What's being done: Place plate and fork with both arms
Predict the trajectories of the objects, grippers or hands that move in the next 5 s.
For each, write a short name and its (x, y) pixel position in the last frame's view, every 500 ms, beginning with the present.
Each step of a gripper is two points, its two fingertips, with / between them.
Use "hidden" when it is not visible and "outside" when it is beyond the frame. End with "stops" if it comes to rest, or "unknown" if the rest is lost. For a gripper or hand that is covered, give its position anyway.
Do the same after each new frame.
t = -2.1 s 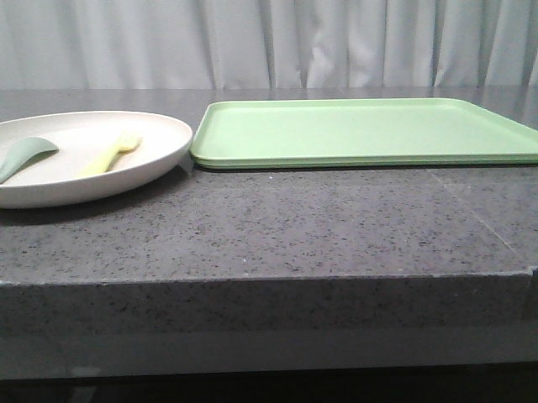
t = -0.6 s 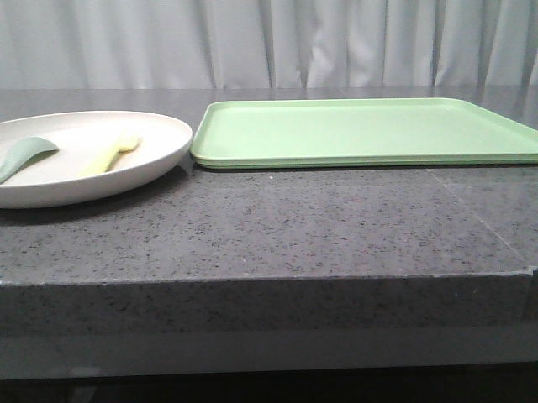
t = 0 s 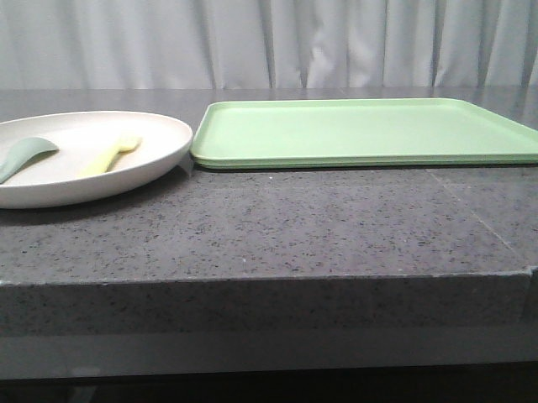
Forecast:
cream round plate: (82, 157) (82, 157) (82, 157) (82, 157) (82, 157) (82, 155) (80, 157) (84, 124) (94, 70) (262, 68) (348, 87)
yellow plastic fork: (110, 155) (110, 155) (110, 155) (110, 155) (110, 155) (109, 154) (105, 155) (110, 125) (124, 75) (292, 73) (372, 90)
grey-green plastic spoon: (21, 159) (21, 159) (21, 159) (21, 159) (21, 159) (21, 157) (19, 157) (24, 123) (35, 68) (212, 68) (300, 89)
robot's left gripper: outside outside outside outside outside outside outside outside outside (166, 60)/(168, 59) (261, 89)/(263, 88)

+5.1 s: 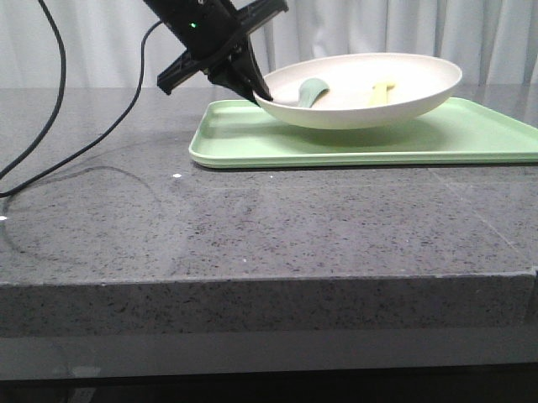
cream round plate: (357, 91) (354, 92) (359, 119) stops
yellow plastic fork: (381, 92) (376, 94) (382, 121) stops
grey-green plastic spoon: (310, 93) (307, 95) (313, 118) stops
robot's left gripper: (262, 95)/(263, 94) (260, 100)/(262, 99) (258, 107)/(272, 98) (209, 43)/(217, 38) (155, 10)/(155, 10) outside outside outside outside stops
robot's right gripper: outside outside outside outside outside outside outside outside (375, 66)/(429, 73) (358, 108)/(403, 115) (365, 112)/(392, 116)

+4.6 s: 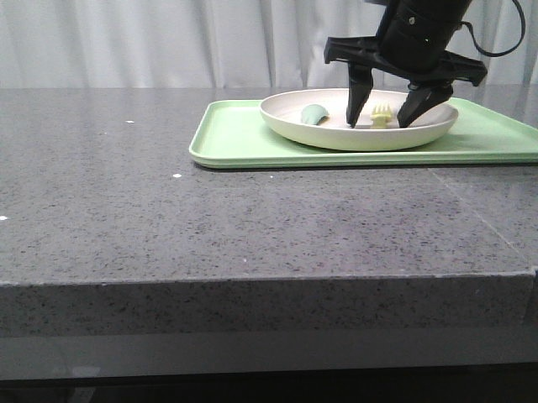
yellow plastic fork: (382, 121) (376, 121) (376, 119) (378, 118) (388, 85) (422, 72) (467, 100) (484, 124) (483, 130) stops
robot's right gripper: (360, 111)/(400, 118) (370, 114)/(387, 117) (374, 113)/(381, 115) (374, 113)/(381, 115) (374, 99)/(382, 100) (464, 45)/(473, 45) (481, 104)/(490, 104) (479, 105)/(491, 104) (479, 94)/(498, 92) outside outside

